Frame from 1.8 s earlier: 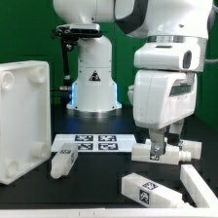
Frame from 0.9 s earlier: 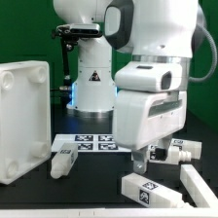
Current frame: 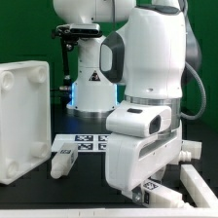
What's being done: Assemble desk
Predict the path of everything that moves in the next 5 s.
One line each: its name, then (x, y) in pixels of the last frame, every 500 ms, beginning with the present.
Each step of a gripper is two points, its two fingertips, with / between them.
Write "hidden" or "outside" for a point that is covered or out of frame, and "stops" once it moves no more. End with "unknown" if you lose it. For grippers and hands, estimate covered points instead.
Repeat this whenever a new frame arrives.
white table leg: (155, 193) (153, 187) (138, 151) (131, 134) (121, 126) (114, 131) (111, 145) (111, 150) stops
gripper: (141, 202)/(154, 191) (138, 188)/(147, 183) (126, 153)/(136, 149) (120, 138)/(132, 136) (110, 128)/(123, 127) (107, 134)/(119, 133) (105, 146)/(117, 145) (96, 138)/(125, 137) (100, 122)/(131, 120) (98, 114)/(127, 108) (107, 116)/(128, 107)

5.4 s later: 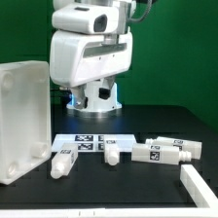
gripper: (82, 107)/(101, 98) (88, 110)/(107, 101) (76, 114)/(96, 105) (70, 118)/(87, 108) (71, 121)/(86, 108) (57, 119)/(69, 106) (53, 120)/(67, 107) (44, 118)/(60, 108) (44, 120)/(59, 110) (50, 116)/(54, 114) (51, 115)/(53, 114)

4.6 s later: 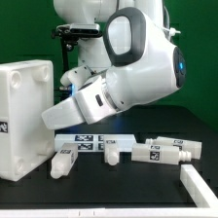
white tabletop: (26, 120) (26, 120) (28, 111) (31, 105) (33, 93) (42, 99) (58, 99) (88, 114) (102, 133) (108, 149) (108, 158)
gripper: (51, 115)/(53, 114) (51, 115)/(53, 114) (51, 103)/(52, 102) (54, 98)/(55, 97) (56, 82)/(57, 81) (70, 79)/(71, 77) (87, 68)/(88, 67) (116, 82)/(117, 80) (112, 88)/(113, 87) (120, 111)/(120, 109) (115, 118)/(115, 116)

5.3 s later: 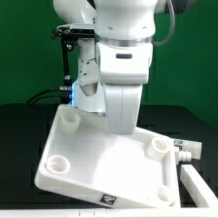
white tabletop: (108, 163) (115, 171) (123, 179) (130, 187) (129, 187) stops
gripper: (124, 129)/(124, 127) (124, 133)/(124, 131) (127, 147)/(126, 145) (131, 165)/(131, 162) (129, 171)/(129, 160) (128, 172)/(129, 146) (128, 146)/(135, 123) (143, 134)/(147, 117) (152, 133)/(155, 119) (181, 129)/(185, 118) (189, 132)/(195, 122)

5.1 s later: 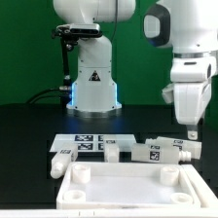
white table leg: (175, 147) (175, 147) (175, 147) (175, 147) (175, 146) (173, 135) (174, 128) (177, 127) (185, 131) (189, 136) (186, 141)
gripper: (195, 136)/(199, 126) (195, 144)/(200, 133) (203, 152)/(205, 141) (195, 155)/(199, 144) (196, 151)/(198, 147) (190, 139)/(194, 135) (189, 133)/(195, 130) (177, 133)/(190, 130) (185, 136)/(198, 135) (188, 145)/(201, 143) (174, 142)/(202, 139)

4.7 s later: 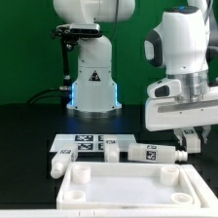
white table leg: (189, 138) (183, 143) (183, 143) (182, 142) (182, 142) (182, 142) (182, 142) (182, 142) (182, 142) (182, 142) (180, 136)
gripper: (187, 145)/(201, 143) (173, 135)/(202, 132) (173, 135)/(203, 132) (172, 135)/(201, 132) (173, 124)/(204, 121) (172, 122)/(204, 119) (173, 129)/(205, 130) (172, 133)/(202, 138) (169, 139)/(198, 145) (171, 141)/(194, 145) (176, 133)/(189, 135)

